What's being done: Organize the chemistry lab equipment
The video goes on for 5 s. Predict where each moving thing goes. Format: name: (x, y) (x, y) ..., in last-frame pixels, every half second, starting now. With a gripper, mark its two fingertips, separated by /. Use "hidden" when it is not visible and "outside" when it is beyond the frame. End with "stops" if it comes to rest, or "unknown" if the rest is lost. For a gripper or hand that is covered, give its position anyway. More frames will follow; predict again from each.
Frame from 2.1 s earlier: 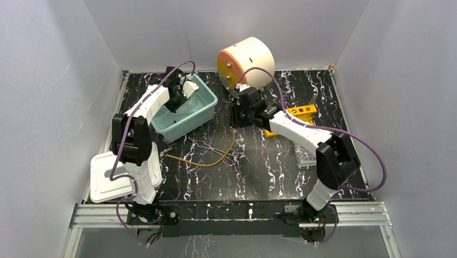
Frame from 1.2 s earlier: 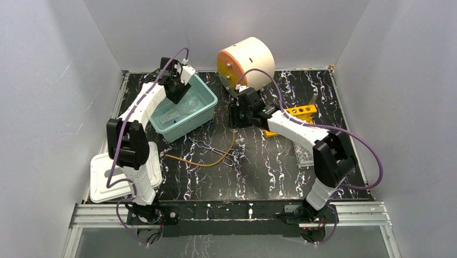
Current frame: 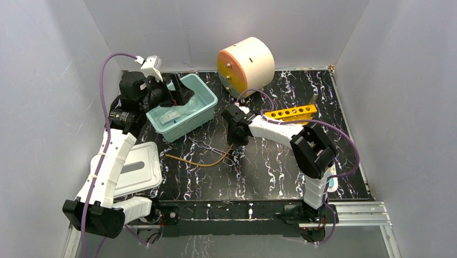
tan rubber tube: (209, 162) (209, 162) (211, 155) (226, 131) (236, 119) (241, 98) (236, 96) (231, 99) (210, 94) (179, 73) (180, 78)
robot's left gripper: (174, 92)/(193, 91) (177, 94)/(196, 94) (177, 94)/(197, 94) (184, 95)/(203, 97) (209, 97)/(223, 102) (230, 99)/(239, 103) (240, 98)/(242, 99) (237, 100)/(237, 100) (213, 66)/(214, 67) (183, 59)/(184, 59) (181, 88)/(182, 88)
robot's right gripper: (231, 144)/(238, 145) (231, 144)/(236, 145) (234, 142)/(234, 142) (234, 107)/(234, 107) (240, 91)/(240, 91) (239, 79)/(239, 79) (240, 73)/(240, 73) (242, 73)/(250, 77) (248, 81)/(258, 87) stops

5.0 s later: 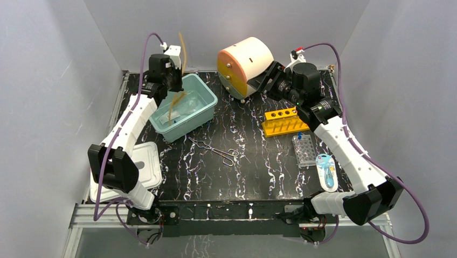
tan rubber tube: (180, 78) (182, 97) (186, 100) (190, 102) stops
metal crucible tongs: (215, 150) (215, 150) (215, 150) (215, 150) (215, 150) (215, 150) (215, 150) (215, 150) (215, 150) (216, 151) (229, 155)
robot's left gripper: (180, 82)/(182, 82) (183, 102)/(184, 102) (188, 116)/(189, 116) (186, 111)/(187, 111) (184, 109)/(191, 110) (183, 99)/(195, 100) (169, 90)/(187, 88) (160, 95)/(181, 89) (170, 111)/(188, 104) (175, 112)/(192, 105) (178, 110)/(195, 104)
robot's right gripper: (249, 81)/(259, 87) (246, 84)/(257, 90) (246, 89)/(257, 95) (247, 90)/(257, 96) (247, 90)/(257, 96) (247, 91)/(258, 96) (228, 119)/(242, 117) (218, 145)/(230, 138) (219, 152)/(225, 148) (222, 151)/(222, 151) (236, 159)/(236, 159)

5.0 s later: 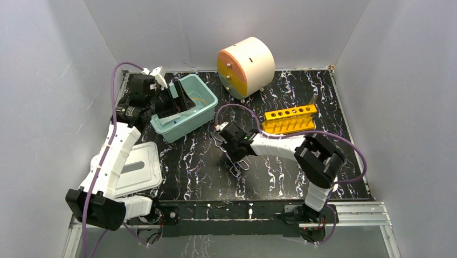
metal crucible tongs: (229, 155) (234, 157) (234, 157) (234, 157) (235, 155) (238, 150) (239, 146) (238, 140) (236, 139) (235, 139) (232, 130)
robot's left gripper: (177, 110)/(195, 104) (178, 108)/(195, 102) (176, 108)/(194, 102) (177, 107)/(195, 102) (177, 107)/(195, 102) (182, 108)/(201, 104) (204, 120)/(220, 117) (226, 134)/(237, 133) (236, 140)/(239, 140) (239, 142)/(240, 142) (238, 138)/(239, 138)
robot's right gripper: (234, 158)/(234, 158) (226, 148)/(235, 144) (221, 141)/(229, 138) (218, 138)/(226, 136) (223, 134)/(224, 134) (230, 130)/(231, 130) (238, 114)/(239, 114) (239, 112)/(240, 113) (242, 115)/(242, 115) (243, 113)/(244, 113) (249, 99)/(260, 101)

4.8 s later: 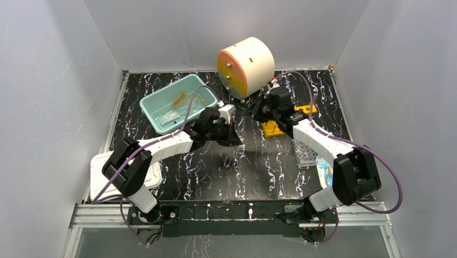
metal crucible tongs: (235, 139) (227, 118) (196, 111) (179, 108) (180, 113) (182, 115) stops
robot's left gripper: (240, 142)/(241, 142) (235, 125)/(236, 126) (202, 93)/(203, 94) (182, 95)/(183, 96) (184, 110)/(185, 111) (183, 119)/(184, 119) (187, 121)/(189, 123) (185, 105)/(192, 111) (156, 80)/(178, 79) (96, 116)/(112, 97) (114, 151)/(120, 136)
robot's right gripper: (244, 113)/(245, 114) (254, 90)/(266, 91) (259, 91)/(272, 93) (253, 97)/(266, 99) (246, 101)/(258, 103) (243, 101)/(254, 103) (243, 101)/(253, 104) (242, 101)/(253, 104) (242, 106)/(252, 109) stops

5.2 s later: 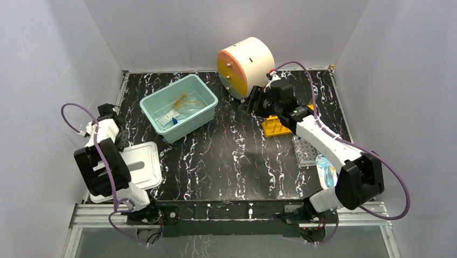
white plastic lid: (126, 171) (126, 171) (126, 171) (126, 171) (118, 168) (134, 165) (143, 160) (147, 162) stops
robot's left gripper: (120, 151)/(123, 144) (122, 151)/(125, 142) (120, 152)/(123, 141) (122, 153)/(124, 145) (123, 149)/(124, 147) (140, 145)/(141, 143) (147, 137)/(147, 135) (152, 139)/(153, 137) (152, 138)/(152, 135) (149, 138)/(151, 134) (134, 130)/(144, 108)
robot's right gripper: (239, 107)/(250, 110) (240, 107)/(251, 110) (240, 107)/(250, 110) (241, 106)/(251, 109) (241, 106)/(251, 109) (236, 112)/(247, 115) (210, 131)/(223, 126) (178, 144)/(190, 136) (171, 151)/(180, 147) (172, 150)/(174, 150) (171, 145)/(173, 145)

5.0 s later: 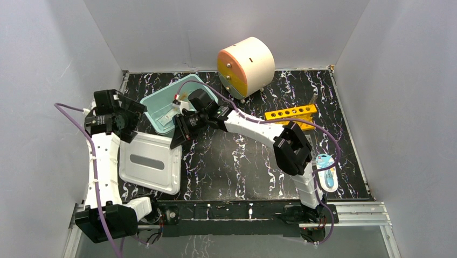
white plastic lid: (149, 162) (157, 126) (177, 101) (189, 96) (197, 101) (198, 100) (200, 99) (190, 93) (173, 87) (169, 86) (176, 95)
robot's left gripper: (135, 132)/(145, 110) (119, 98)/(137, 80) (134, 83)/(153, 70) (143, 91)/(160, 78) (166, 95)/(173, 84) (168, 91)/(169, 86) (168, 88)/(168, 86) (156, 80)/(156, 78) (144, 77)/(144, 75) (140, 83)/(139, 81) (147, 100)/(146, 90)
robot's right gripper: (171, 147)/(173, 146) (179, 113)/(180, 114) (204, 90)/(205, 91) (226, 87)/(227, 88) (233, 88)/(233, 89) (238, 86)/(237, 87) (240, 85)/(239, 88) (248, 73)/(251, 83) (249, 75)/(254, 84) (237, 81)/(246, 88) (231, 83)/(240, 89)

